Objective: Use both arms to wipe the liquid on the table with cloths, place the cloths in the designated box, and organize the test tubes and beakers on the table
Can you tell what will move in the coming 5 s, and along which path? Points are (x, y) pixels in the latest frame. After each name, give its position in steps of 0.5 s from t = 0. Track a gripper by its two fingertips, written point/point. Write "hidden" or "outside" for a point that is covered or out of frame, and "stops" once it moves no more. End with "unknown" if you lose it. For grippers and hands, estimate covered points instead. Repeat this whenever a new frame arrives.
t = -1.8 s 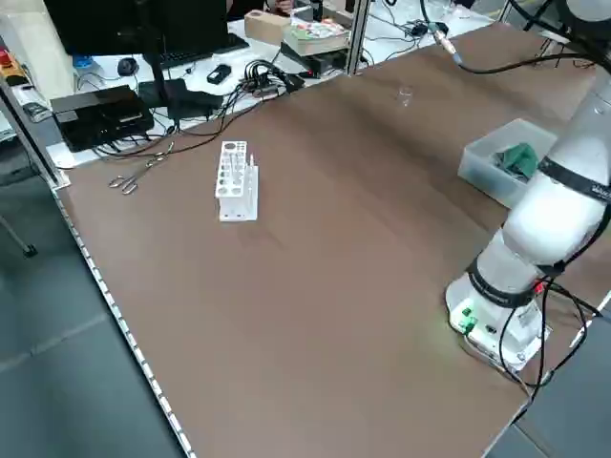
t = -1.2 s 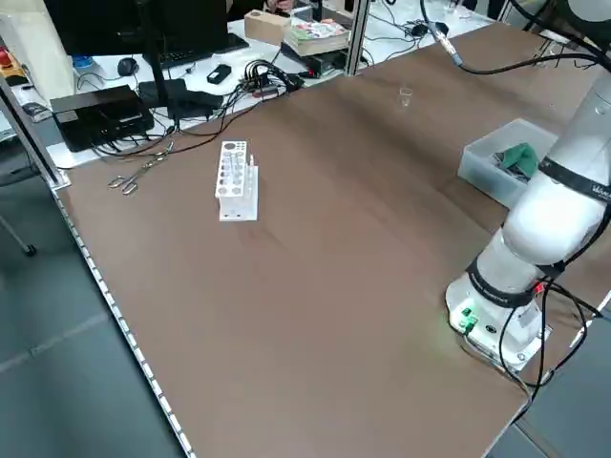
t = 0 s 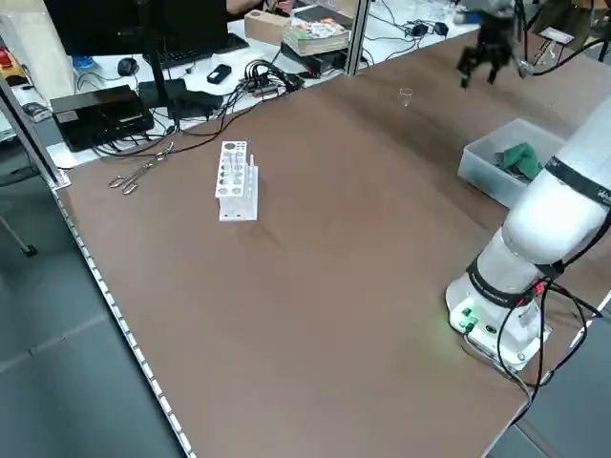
dark gray cloth: (496, 169) (496, 169) (496, 169) (496, 169) (493, 169) (483, 163) (446, 135) (409, 107) (406, 148) (403, 188) (392, 217)
green cloth: (519, 160) (519, 160) hidden hidden hidden (519, 160) (518, 159) (516, 158) (516, 159) (516, 160) (518, 145)
left gripper: (464, 87)/(491, 83) (482, 132)/(508, 128) (487, 157)/(511, 156) (483, 170)/(504, 172) (483, 162)/(495, 164) (476, 149)/(480, 150) (443, 114)/(447, 115) (410, 78)/(414, 79) (400, 130)/(405, 131) (390, 181)/(395, 182) (377, 212)/(381, 213)
right gripper: outside outside outside outside outside outside outside (529, 101)/(558, 98) (520, 124)/(543, 123) (511, 147)/(529, 147) (509, 144)/(522, 144)

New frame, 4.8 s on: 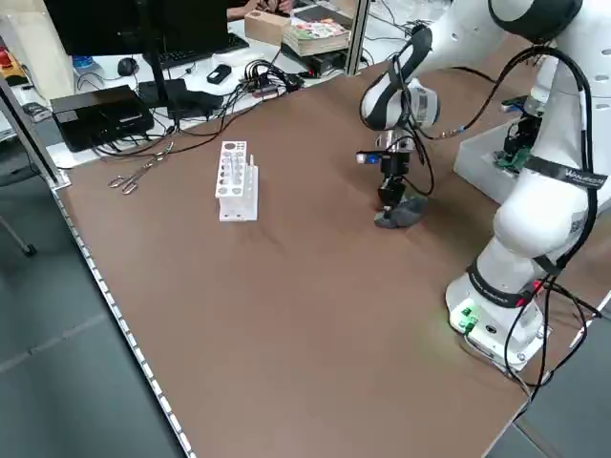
dark gray cloth: (401, 213) (379, 222) (357, 232) (343, 236) (358, 216) (372, 197) (357, 204) (335, 219) (362, 195) (423, 146) (470, 121)
green cloth: (516, 160) (521, 122) (526, 83) (530, 55) (533, 68) (535, 80) (530, 88) (524, 95) (517, 99) (509, 101) (508, 101)
left gripper: (385, 212)/(390, 213) (365, 212)/(369, 213) (345, 212)/(349, 213) (331, 209)/(336, 210) (343, 195)/(348, 196) (355, 180)/(359, 181) (339, 190)/(343, 191) (316, 206)/(320, 207) (349, 179)/(353, 180) (419, 123)/(424, 124) (471, 94)/(476, 95)
right gripper: (506, 161)/(520, 162) (513, 117)/(524, 118) (520, 73)/(527, 74) (526, 40)/(531, 41) (530, 55)/(535, 56) (535, 70)/(539, 71) (530, 79)/(535, 80) (523, 86)/(528, 87) (514, 91)/(519, 92) (504, 94)/(508, 95) (502, 95)/(506, 96)

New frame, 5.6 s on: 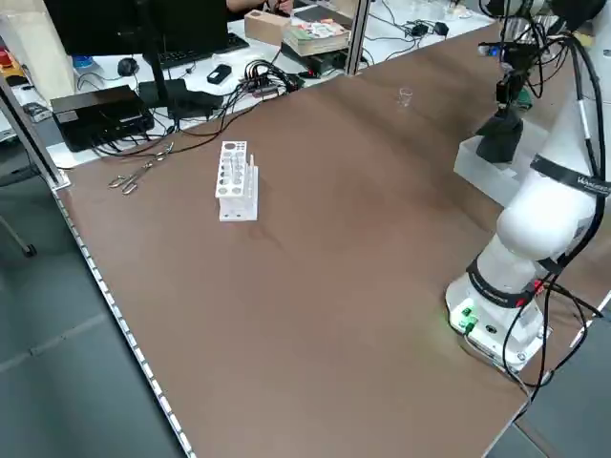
dark gray cloth: (499, 136) (493, 149) (487, 162) (485, 167) stops
green cloth: (518, 99) (524, 82) (529, 64) hidden hidden hidden hidden hidden hidden hidden hidden
left gripper: (500, 112)/(505, 113) (478, 100)/(486, 98) (456, 89)/(468, 83) (429, 88)/(442, 79) (410, 90)/(420, 82) (405, 90)/(414, 83) (401, 89)/(407, 84) (399, 88)/(404, 84) (399, 85)/(403, 83) (398, 83)/(402, 82) (403, 74)/(407, 73)
right gripper: (515, 91)/(519, 92) (520, 71)/(525, 72) (525, 51)/(530, 52) (530, 53)/(535, 54) (531, 72)/(536, 73) (528, 96)/(533, 97) (525, 119)/(529, 120) (520, 126)/(529, 127) (516, 121)/(531, 122) (512, 116)/(533, 117) (500, 96)/(522, 100)

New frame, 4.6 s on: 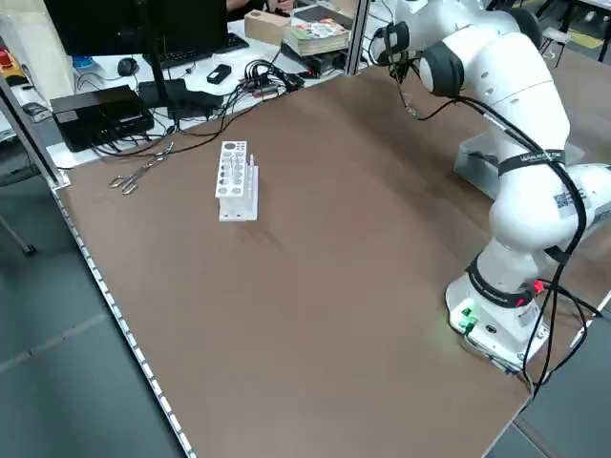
clear glass test tube: (403, 94) (409, 82) (415, 71) (380, 79) (334, 92) (286, 110) (240, 139) (238, 145) (235, 151) (234, 156) (234, 160)
left gripper: (398, 83)/(402, 82) (404, 71)/(408, 70) (409, 60)/(414, 59) (375, 65)/(380, 64) (331, 75)/(335, 74) (284, 90)/(289, 89) (240, 120)/(245, 119) (236, 126)/(242, 124) (233, 133)/(239, 130) (231, 136)/(238, 134) outside
right gripper: (511, 114)/(534, 116) (498, 91)/(519, 96) (485, 68)/(505, 75) (461, 70)/(480, 79) (434, 79)/(452, 89) (410, 87)/(427, 98) (401, 91)/(415, 102) (399, 91)/(413, 103) (397, 92)/(411, 104) stops

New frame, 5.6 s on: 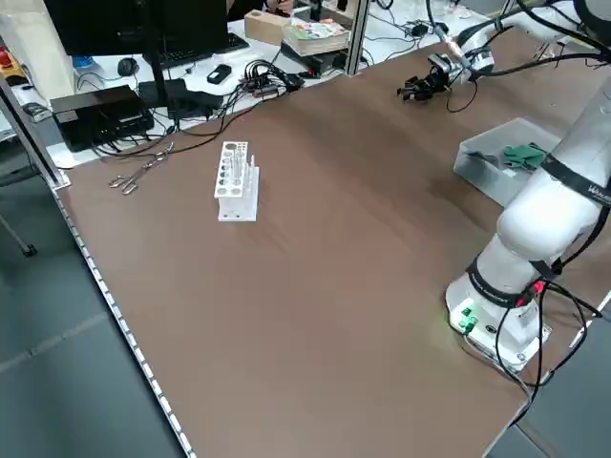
small clear glass beaker: (404, 96) (422, 80) (440, 64) hidden hidden hidden hidden hidden hidden hidden hidden
right gripper: (397, 92)/(404, 100) (415, 76)/(423, 84) (433, 61)/(441, 68) outside outside outside outside outside outside outside outside

